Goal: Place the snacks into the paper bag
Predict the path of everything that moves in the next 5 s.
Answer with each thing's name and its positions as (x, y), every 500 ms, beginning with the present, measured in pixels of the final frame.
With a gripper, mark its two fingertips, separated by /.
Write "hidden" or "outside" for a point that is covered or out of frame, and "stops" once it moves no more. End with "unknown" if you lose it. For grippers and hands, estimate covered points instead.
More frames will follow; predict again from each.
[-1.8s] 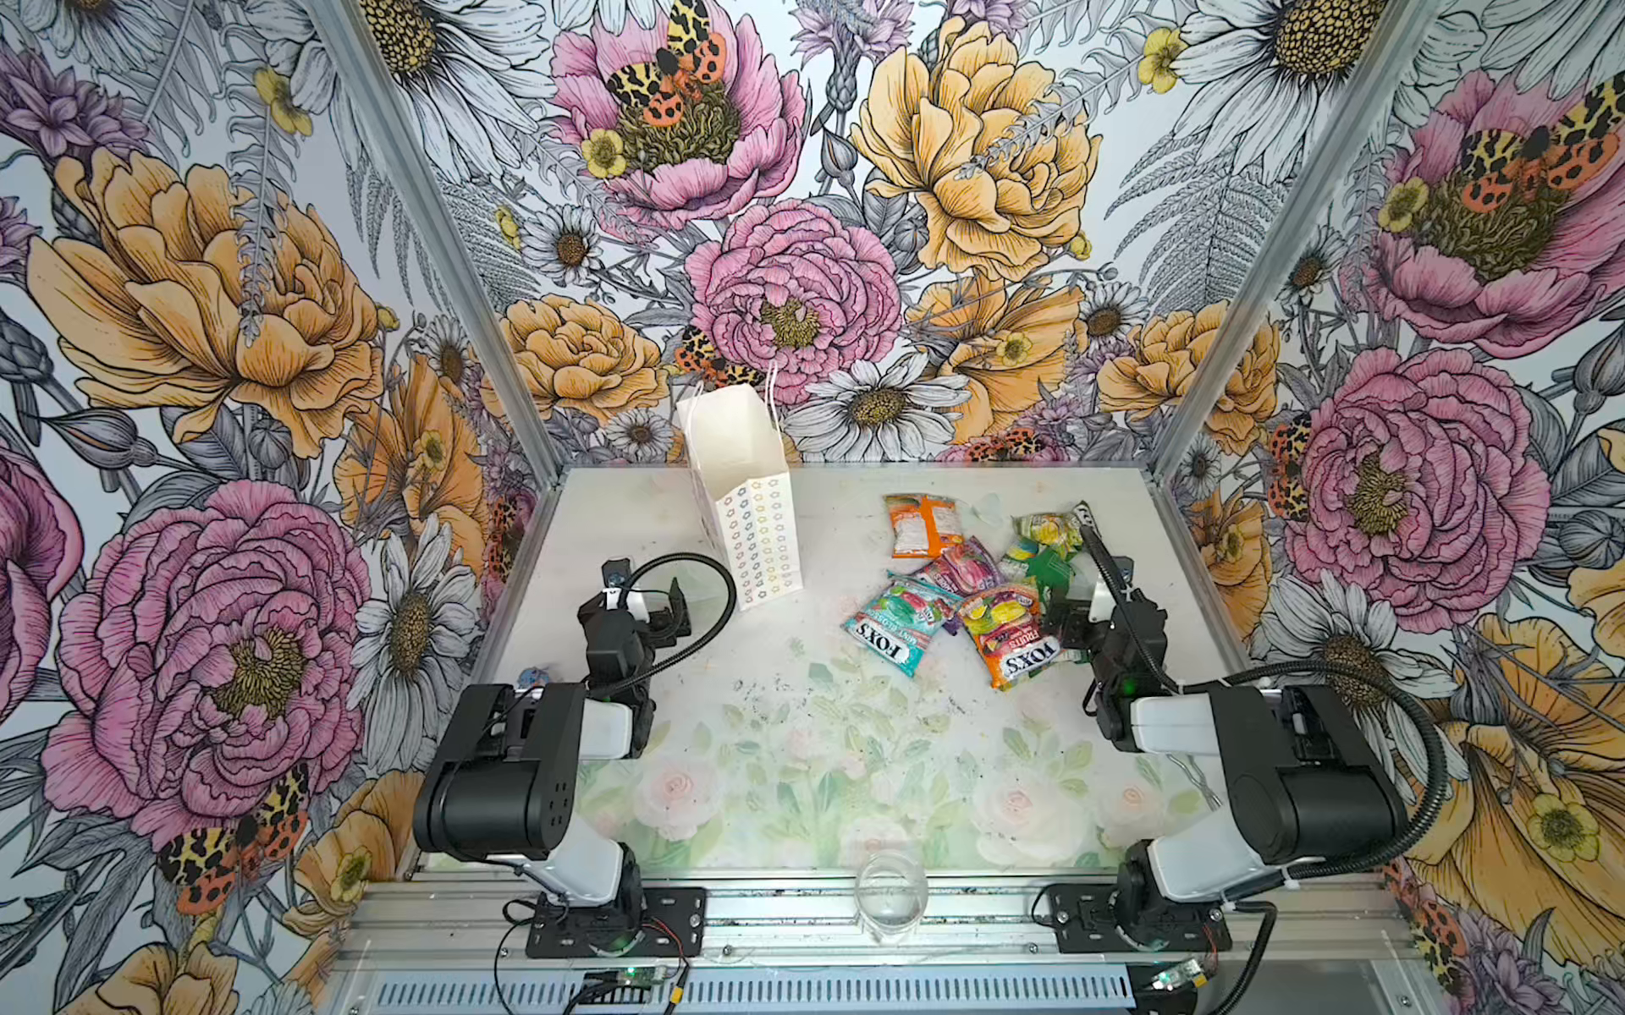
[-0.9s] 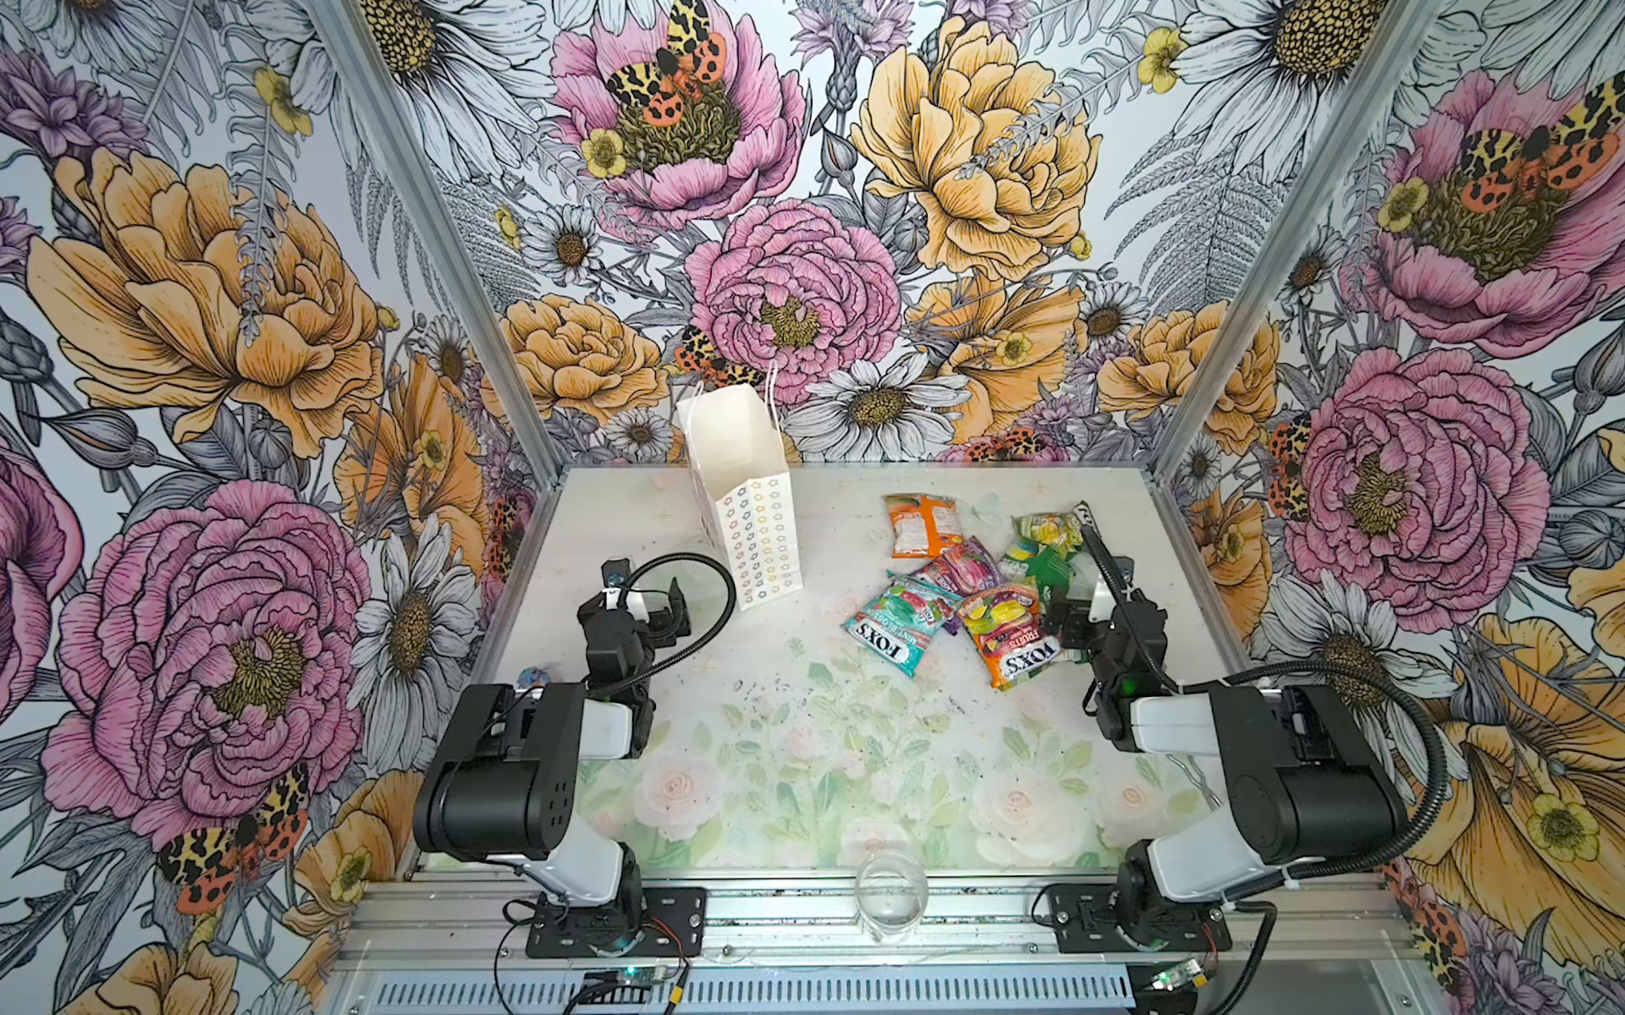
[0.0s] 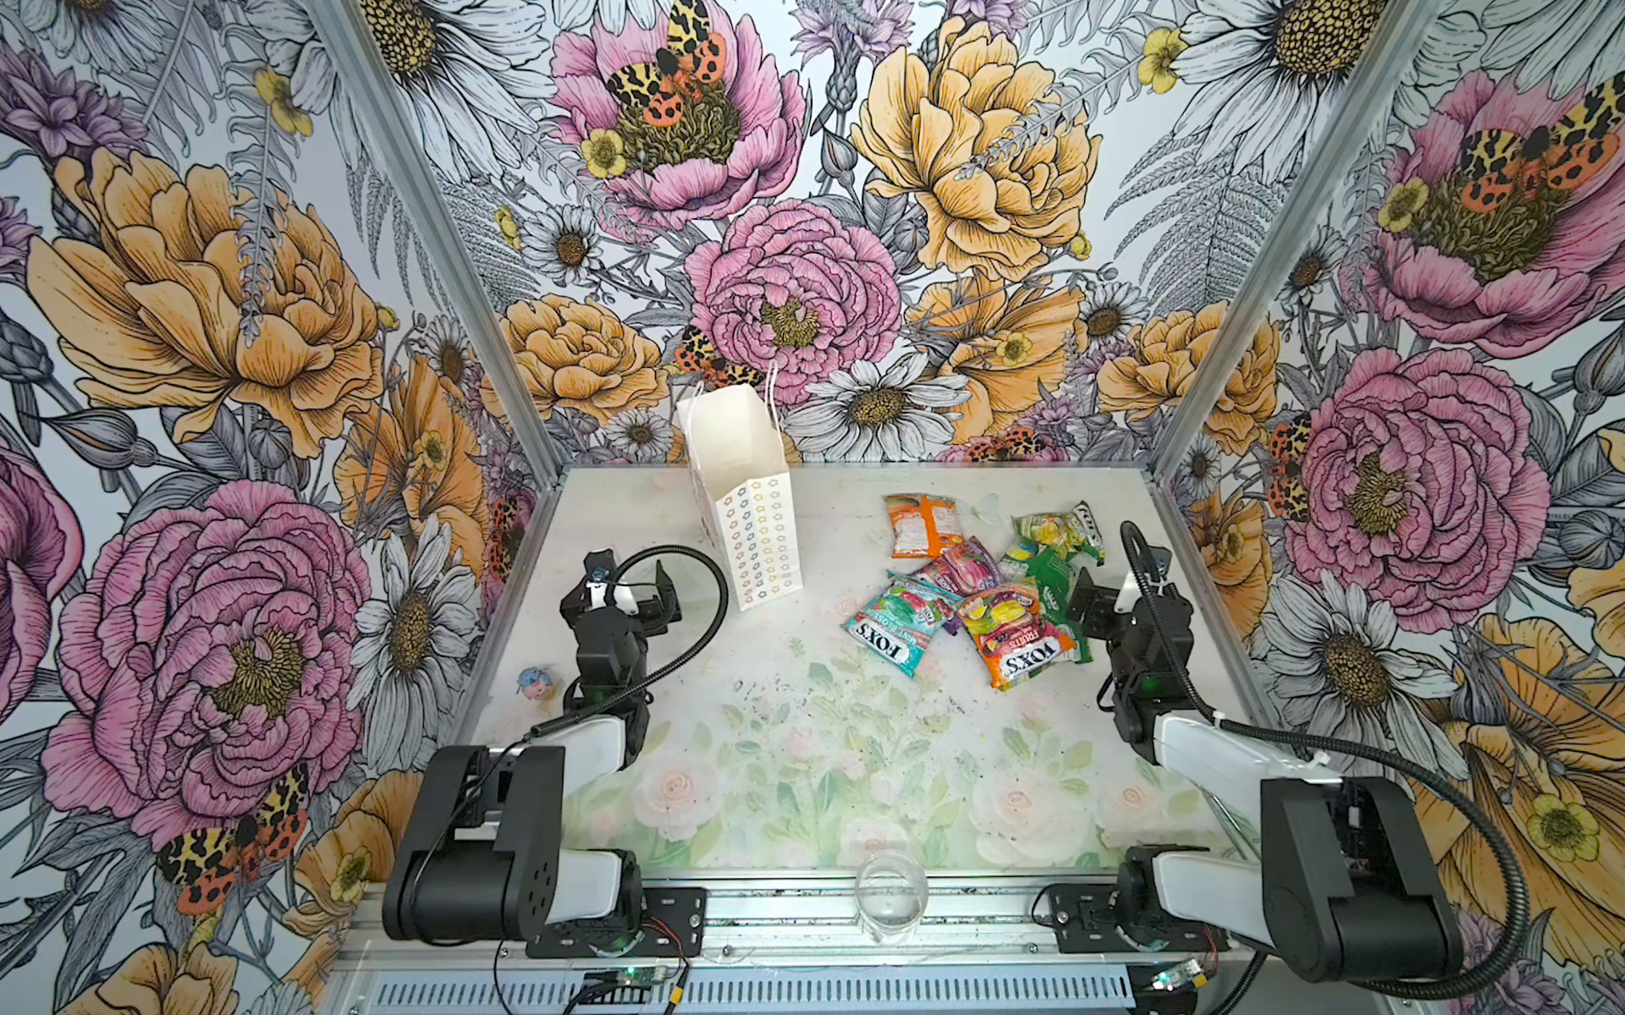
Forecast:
robot's left gripper: (594, 578)/(660, 566) (583, 547)/(656, 526) (608, 509)/(673, 469) (657, 521)/(718, 481) (671, 501)/(730, 461) (666, 495)/(723, 455) (674, 462)/(734, 424) (682, 479)/(743, 446) (679, 482)/(740, 450) (672, 478)/(727, 450) (680, 474)/(721, 456)
robot's right gripper: (1084, 571)/(1151, 585) (1065, 525)/(1125, 535) (1027, 498)/(1079, 507) (1011, 508)/(1064, 517) (1010, 512)/(1064, 521) (1009, 513)/(1063, 522) (1006, 524)/(1061, 532) (1003, 530)/(1060, 536) (998, 536)/(1053, 542) stops

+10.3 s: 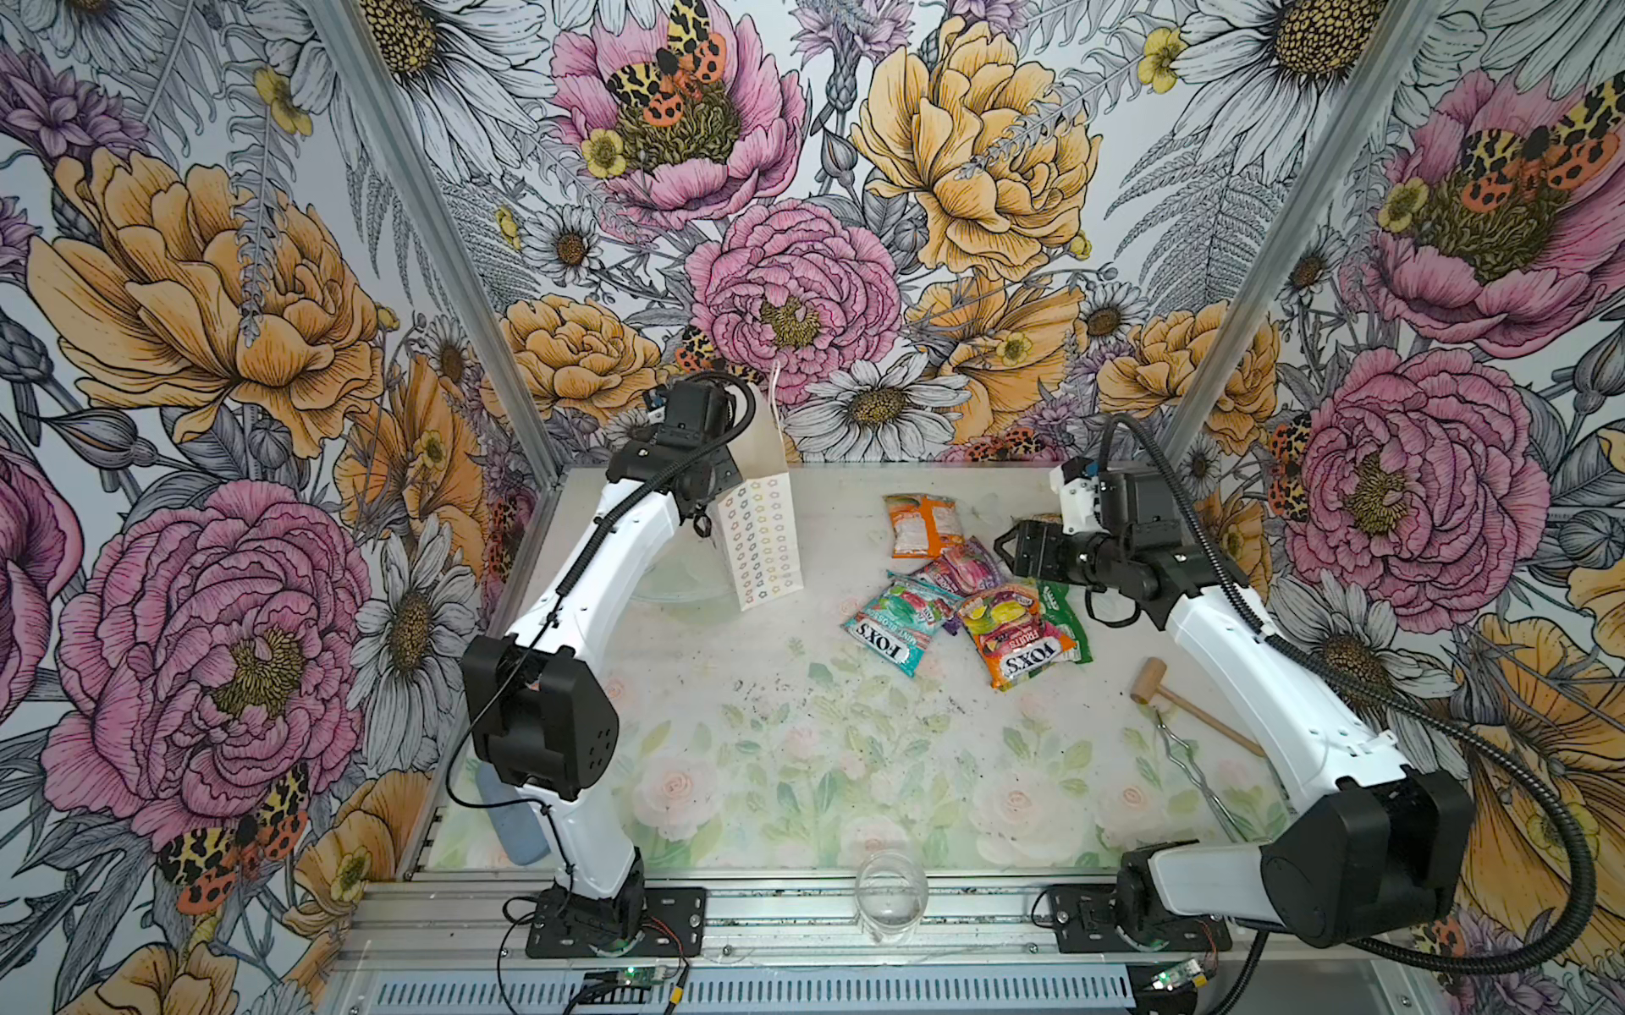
white paper bag: (747, 495) (769, 507) (780, 522) (787, 518) (783, 518) (785, 527) (787, 535) (786, 542) (794, 539) stops
robot's left gripper: (699, 473)/(700, 473) (718, 485)/(719, 484) (726, 513)/(726, 512) (735, 511)/(736, 510) (732, 512)/(732, 512) (730, 519)/(731, 519) (733, 524)/(734, 523) (734, 530)/(735, 530) (746, 525)/(747, 525) stops
robot's right gripper: (996, 545)/(1041, 552) (997, 549)/(1040, 558) (980, 588)/(1024, 602) (945, 606)/(994, 627) (915, 612)/(964, 640) (898, 623)/(945, 653) (889, 614)/(933, 645) (888, 610)/(927, 638) (895, 616)/(922, 635) (903, 615)/(909, 619) (921, 621)/(928, 624)

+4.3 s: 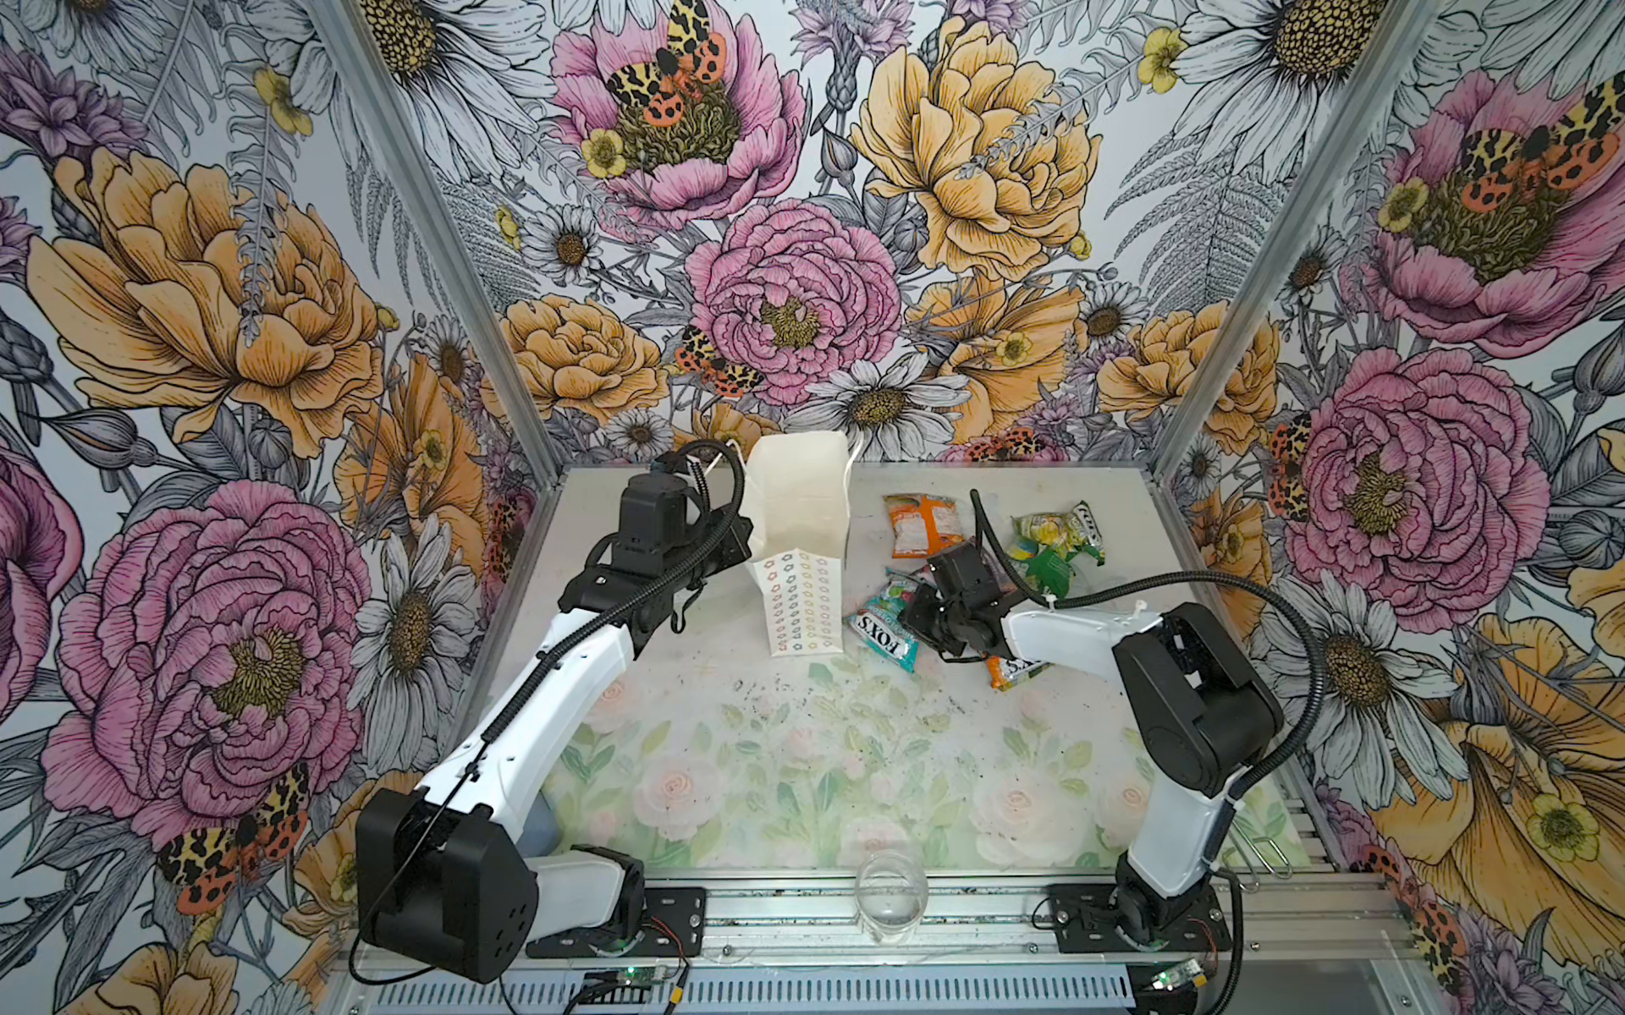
white paper bag: (797, 540) (803, 540) (809, 539) (815, 538) (837, 538) (848, 541) stops
teal Fox's candy packet: (896, 619) (911, 601) (925, 582) (939, 563) (975, 488) (1012, 403) (994, 342) (926, 350) (863, 360) (867, 397) (870, 428)
robot's left gripper: (748, 525)/(749, 525) (747, 527)/(748, 526) (752, 527)/(753, 527) (767, 522)/(767, 521) (792, 521)/(792, 521) (802, 522)/(803, 521) (811, 524)/(811, 524) stops
robot's right gripper: (900, 617)/(914, 626) (911, 620)/(917, 624) (932, 613)/(939, 615) (945, 555)/(952, 557) (981, 493)/(989, 494) (1027, 404)/(1037, 405) (994, 355)/(1003, 356) (904, 353)/(913, 353) (871, 365)/(879, 365) (869, 395)/(877, 395) (884, 418)/(892, 418)

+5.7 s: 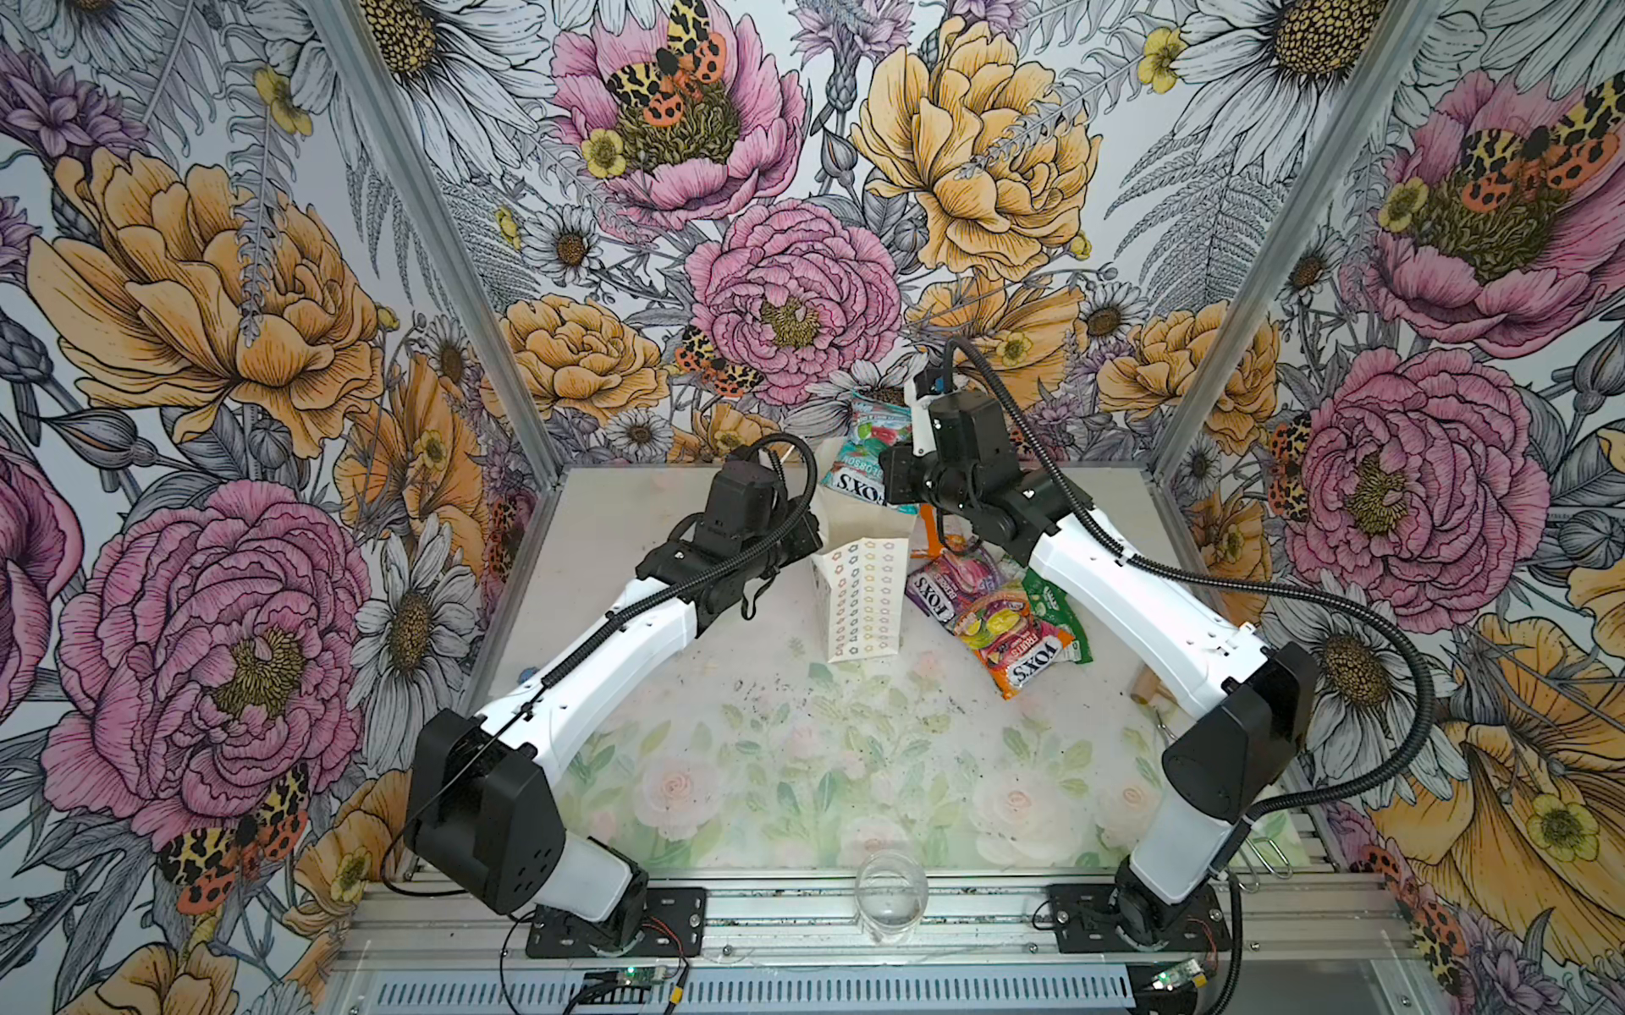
teal Fox's candy packet: (876, 459) (873, 480) (873, 492) (876, 500) (873, 505) hidden hidden hidden hidden hidden hidden
robot's right gripper: (883, 456)/(891, 456) (877, 471)/(884, 471) (880, 490)/(887, 489) (880, 498)/(887, 497) (870, 504)/(892, 501) (864, 502)/(896, 498) (858, 504)/(892, 499) (904, 488)/(947, 474) (971, 575)/(1042, 556) (1003, 638)/(1074, 618) (992, 649)/(1055, 625)

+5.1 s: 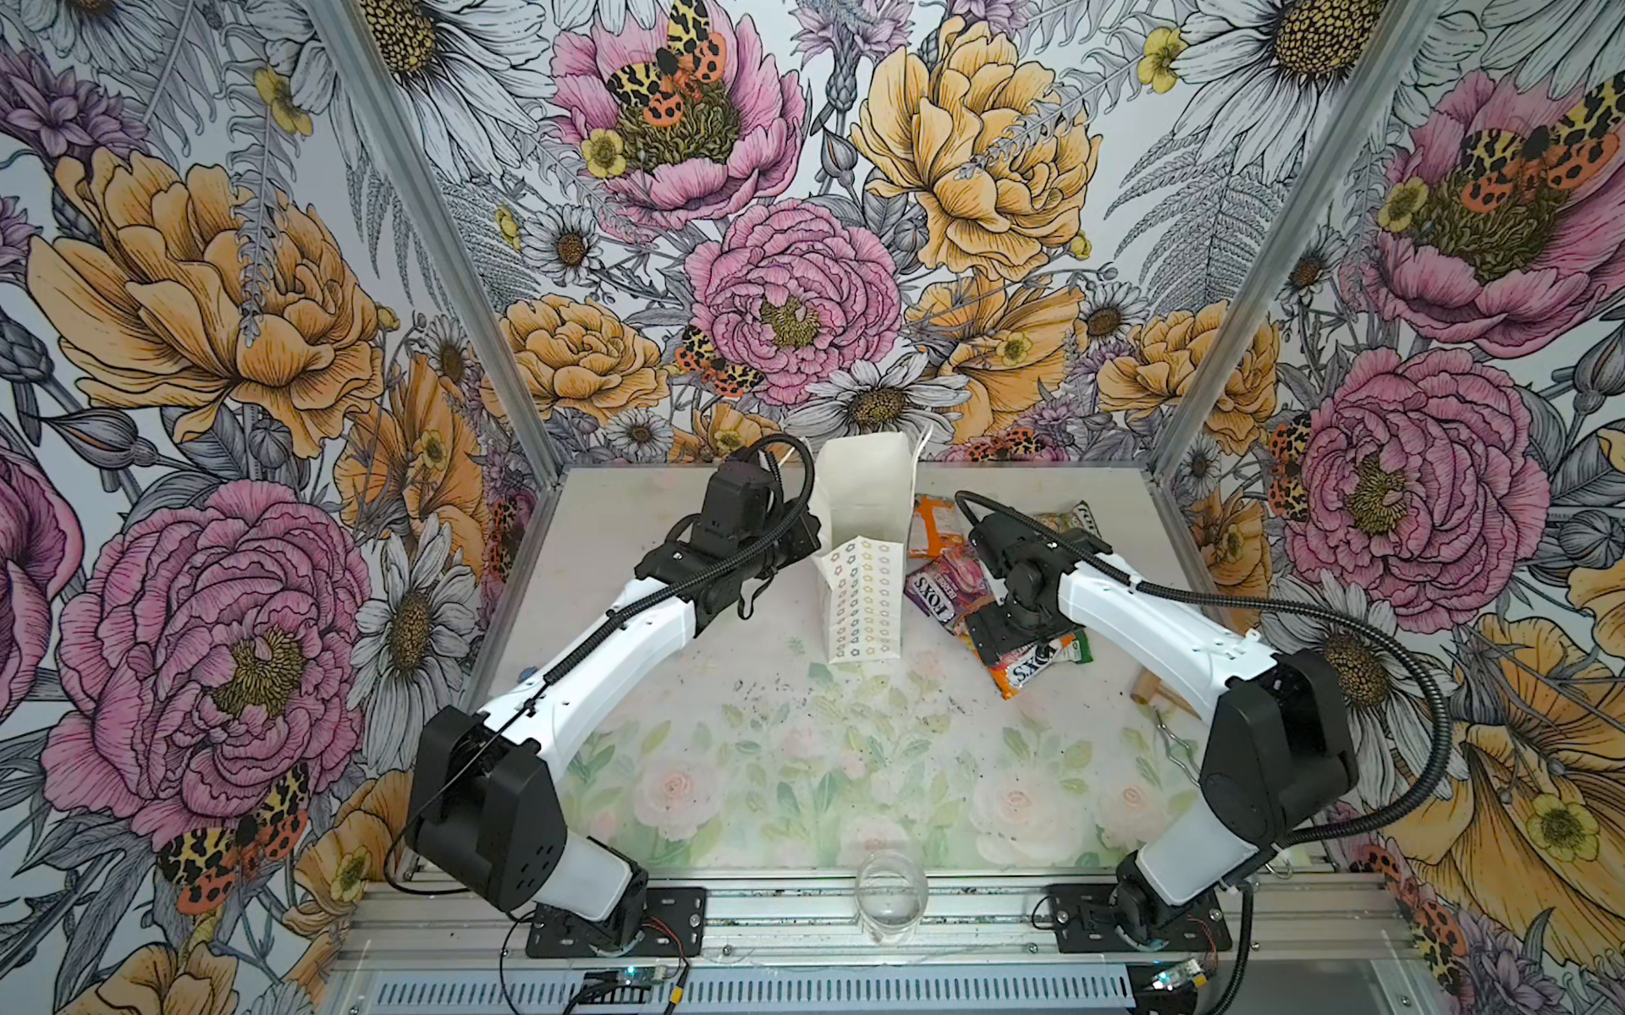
orange Fox's candy packet: (1013, 642) (1018, 642) (1018, 642) (1018, 640) (1020, 636) (1023, 626) (1028, 599) (1041, 505) (1014, 398) (930, 360) (868, 378)
robot's right gripper: (990, 648)/(1052, 625) (987, 652)/(1044, 629) (990, 651)/(1040, 632) (1001, 647)/(1029, 636) (1008, 640)/(1016, 638) (1008, 630)/(1012, 629) (1007, 605)/(1012, 604) (1028, 521)/(1034, 521) (1019, 380)/(1025, 381) (915, 370)/(920, 370) (865, 383)/(871, 383)

